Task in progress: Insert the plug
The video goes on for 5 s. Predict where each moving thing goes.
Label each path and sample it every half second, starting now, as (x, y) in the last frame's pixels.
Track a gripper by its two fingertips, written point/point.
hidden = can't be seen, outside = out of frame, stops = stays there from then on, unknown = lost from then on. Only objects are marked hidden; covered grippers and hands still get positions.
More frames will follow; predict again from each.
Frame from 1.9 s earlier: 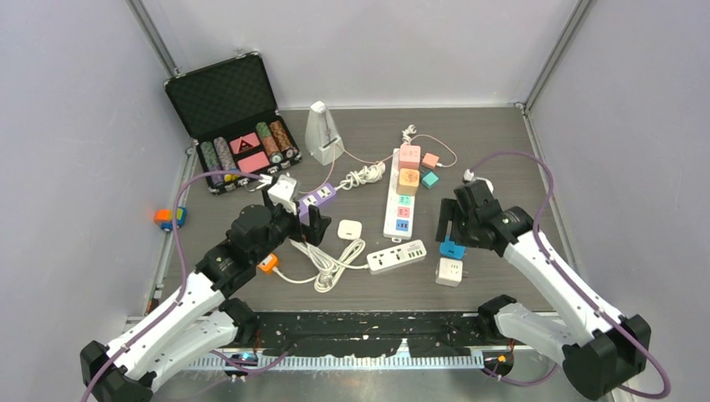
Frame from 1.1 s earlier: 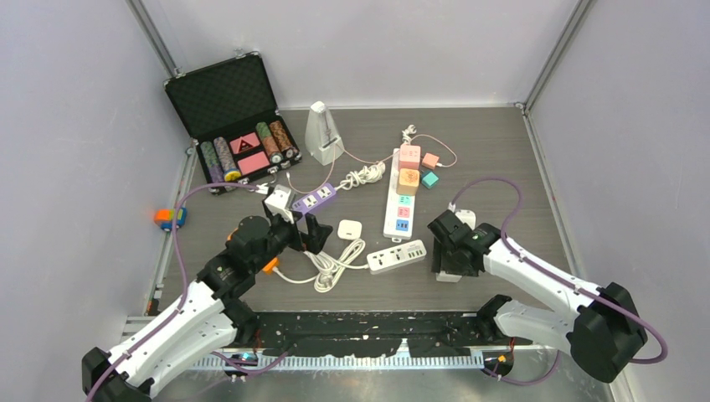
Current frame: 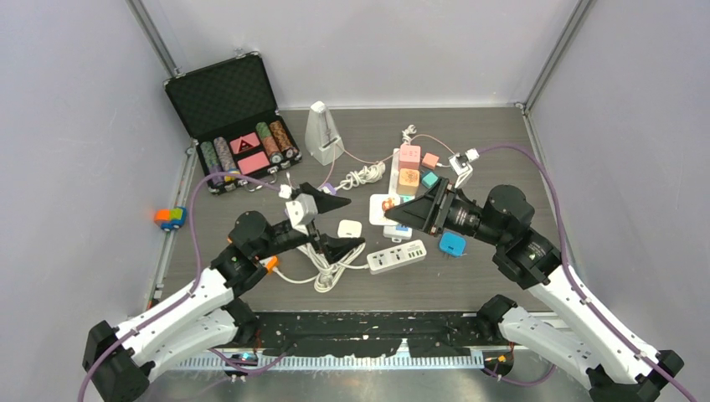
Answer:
white cube adapter: (384, 210) (377, 214) (371, 219) (366, 219) (360, 219) (349, 220) (346, 224) (350, 227) (380, 216) (399, 209) (407, 207)
robot's left gripper: (350, 202)/(365, 237) (362, 199)/(375, 241) (369, 199)/(380, 242) (375, 208)/(380, 235) (361, 208)/(371, 232) (348, 210)/(360, 232) (350, 214)/(360, 236) (349, 218)/(359, 241) (332, 205)/(355, 236) (321, 216)/(346, 241) (317, 219)/(343, 244)
robot's right gripper: (387, 213)/(393, 215) (384, 216)/(384, 221) (374, 220)/(375, 228) (371, 219)/(372, 228) (374, 209)/(389, 216) (358, 212)/(386, 208) (338, 222)/(369, 213) (339, 227)/(360, 221) (368, 210)/(391, 209) (396, 204)/(418, 206) (399, 200)/(421, 201)

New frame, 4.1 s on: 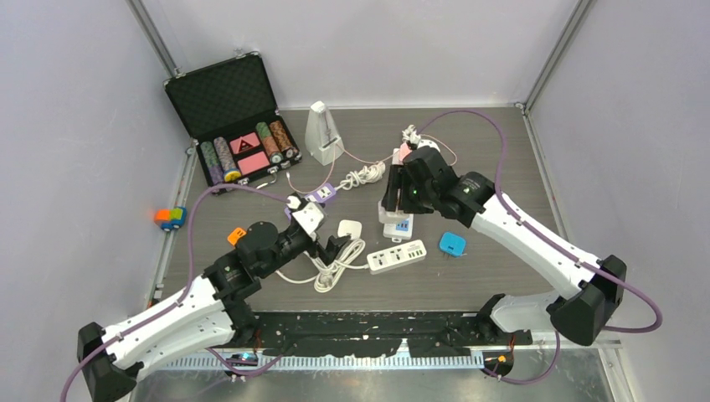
white cube adapter: (392, 211) (402, 209) (407, 207) (406, 206) (405, 204) (404, 204) hidden hidden hidden hidden hidden
pink cube adapter: (409, 157) hidden hidden hidden (409, 157) (409, 157) (412, 164) (413, 168) stops
robot's left gripper: (325, 206)/(350, 235) (320, 218)/(345, 243) (317, 220)/(343, 245) (318, 223)/(344, 247) (318, 223)/(344, 247) (318, 223)/(343, 247) (319, 225)/(345, 249) (328, 229)/(354, 250) (330, 227)/(356, 247) (324, 220)/(351, 239) (316, 216)/(345, 234)
robot's right gripper: (384, 204)/(407, 204) (396, 203)/(418, 204) (399, 197)/(420, 199) (397, 197)/(418, 199) (397, 196)/(417, 199) (397, 193)/(418, 197) (399, 204)/(420, 208) (401, 209)/(422, 214) (400, 211)/(421, 216) (398, 214)/(419, 219) (396, 218)/(428, 222)

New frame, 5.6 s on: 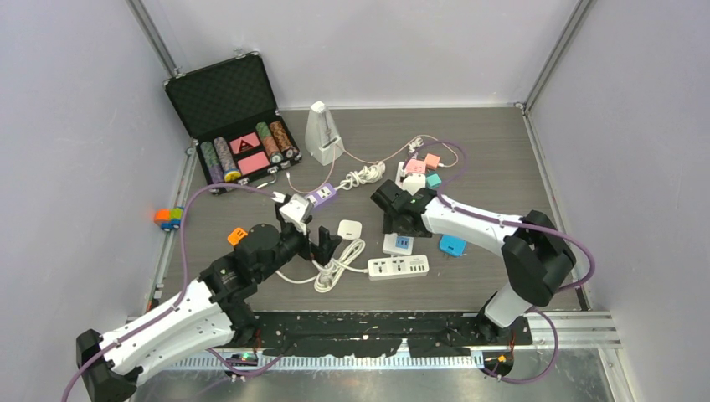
blue plug adapter: (453, 244) (453, 244) (453, 244) (453, 244) (453, 244) (453, 244) (453, 244) (453, 244) (449, 245) (438, 234) (402, 223)
long power strip with coloured sockets: (405, 208) (405, 208) (408, 193) (412, 173) stops
pink cube adapter: (415, 170) (415, 170) (418, 155) (422, 137) stops
robot's left gripper: (312, 217)/(341, 236) (309, 217)/(338, 235) (310, 217)/(339, 235) (312, 218)/(341, 235) (311, 219)/(340, 235) (306, 221)/(336, 237) (307, 222)/(336, 239) (308, 223)/(337, 240) (309, 224)/(338, 241) (314, 226)/(342, 242) (345, 213)/(368, 231)
robot's right gripper: (395, 228)/(421, 231) (397, 231)/(418, 234) (397, 218)/(418, 222) (403, 185)/(423, 188) (403, 180)/(433, 184) (413, 190)/(445, 197) (429, 224)/(461, 233) (436, 241)/(468, 253) (438, 235)/(464, 245) (431, 225)/(453, 234) (385, 207)/(404, 215)

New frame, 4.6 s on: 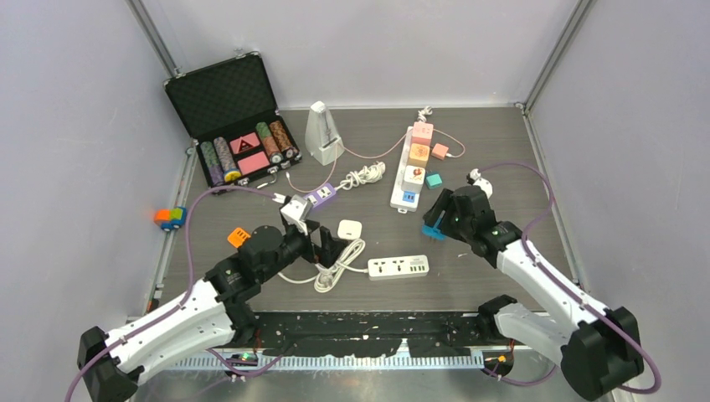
blue plug adapter: (434, 230) (389, 220) (379, 214) (377, 213) (378, 216) (375, 224) (370, 230) (370, 235) (376, 238) (392, 238) (395, 246)
robot's left gripper: (320, 224)/(347, 240) (351, 213)/(373, 231) (363, 212)/(381, 226) (364, 211)/(378, 217) (373, 216)/(374, 216) (370, 230)/(371, 232) (367, 232)/(368, 234) (366, 238)/(367, 240) (356, 224)/(369, 255) (333, 219)/(355, 244) (321, 221)/(346, 242)
robot's right gripper: (425, 217)/(446, 226) (377, 204)/(394, 214) (372, 199)/(388, 210) (370, 198)/(387, 210) (367, 201)/(392, 215) (373, 217)/(397, 223) (364, 225)/(389, 230) (362, 226)/(385, 231) (364, 230)/(382, 233) (392, 228)/(416, 229) (386, 244)/(411, 241)

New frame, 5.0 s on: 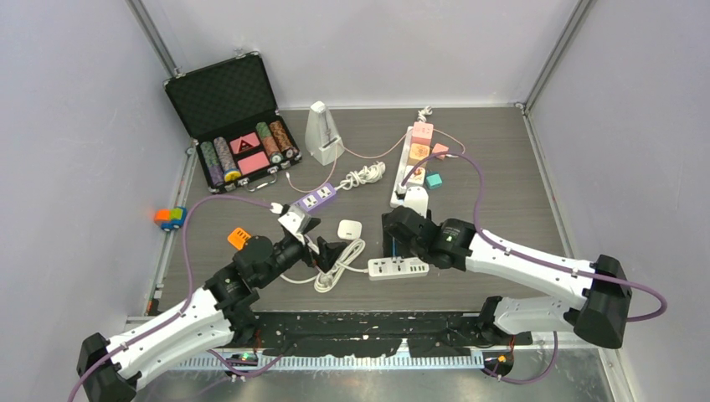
bundled white cable: (330, 263) (330, 263) (330, 263) (330, 263) (330, 263) (330, 263) (330, 263) (330, 263) (330, 263) (330, 263) (346, 257)
robot's left gripper: (320, 221)/(346, 241) (319, 220)/(346, 241) (319, 221)/(345, 241) (319, 222)/(345, 242) (319, 223)/(345, 243) (319, 223)/(345, 243) (316, 222)/(343, 241) (298, 218)/(329, 232) (266, 208)/(303, 215) (269, 211)/(305, 218) (273, 211)/(308, 218)
robot's right gripper: (386, 244)/(411, 241) (387, 250)/(412, 246) (388, 248)/(412, 243) (387, 247)/(412, 243) (387, 253)/(412, 248) (386, 256)/(410, 250) (383, 258)/(417, 252) (376, 245)/(407, 241) (342, 265)/(354, 261) (357, 273)/(367, 270) (385, 263)/(395, 261)

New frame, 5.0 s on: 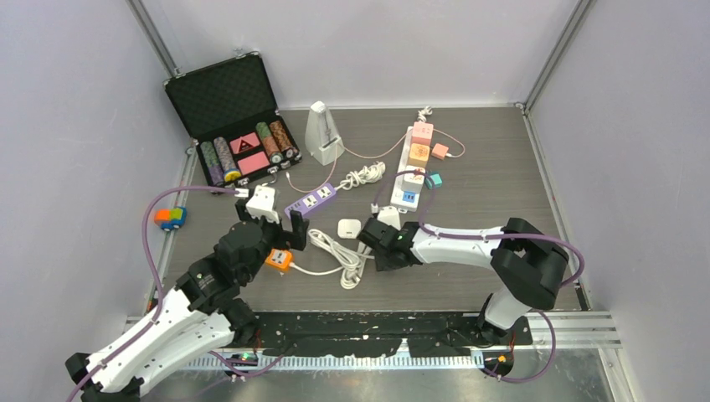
flat white square adapter: (349, 229) (360, 222) (359, 223) hidden (362, 224) (362, 224) (362, 224) (364, 223) hidden (328, 233) (327, 233)
orange power strip: (265, 254) (287, 259) stops
bundled white cable: (345, 258) (368, 252) (368, 252) (369, 257) (372, 263) stops
robot's left gripper: (273, 211)/(308, 218) (281, 212)/(316, 220) (284, 239)/(316, 241) (283, 242)/(314, 240) (283, 237)/(314, 235) (282, 236)/(313, 235) (282, 235)/(313, 233) (285, 219)/(316, 220) (296, 214)/(322, 220) (322, 237)/(330, 241) (324, 236)/(326, 238)
robot's right gripper: (383, 263)/(393, 261) (404, 254)/(416, 253) (356, 221)/(369, 218) (354, 259)/(365, 253) (335, 225)/(364, 214) (346, 229)/(375, 218) (351, 225)/(372, 218) (349, 222)/(370, 212) (321, 236)/(336, 215) (319, 250)/(330, 224) (325, 251)/(341, 217)

